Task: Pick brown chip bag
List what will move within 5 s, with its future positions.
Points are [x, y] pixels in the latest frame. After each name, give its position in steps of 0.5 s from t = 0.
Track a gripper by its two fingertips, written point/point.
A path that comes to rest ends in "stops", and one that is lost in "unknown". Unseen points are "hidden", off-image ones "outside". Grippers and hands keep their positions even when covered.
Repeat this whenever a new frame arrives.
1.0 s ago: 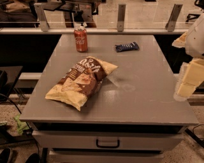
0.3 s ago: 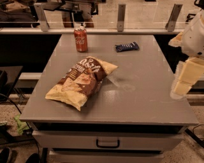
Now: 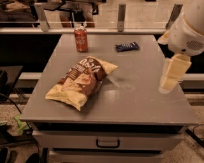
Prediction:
brown chip bag: [81, 81] [81, 81] [81, 81] [81, 81] [81, 81] [81, 81] [80, 80] [83, 77] [86, 75] [89, 68] [88, 60]
robot gripper with yellow fingers: [164, 91]/[158, 42] [145, 83]/[140, 39] [129, 80]/[123, 41] [116, 79]/[111, 44] [108, 81]/[104, 47] [101, 82]/[98, 52] [96, 82]/[95, 59] [98, 75]/[97, 61] [100, 67]/[99, 62] [103, 57]/[102, 52] [102, 46]/[100, 43]

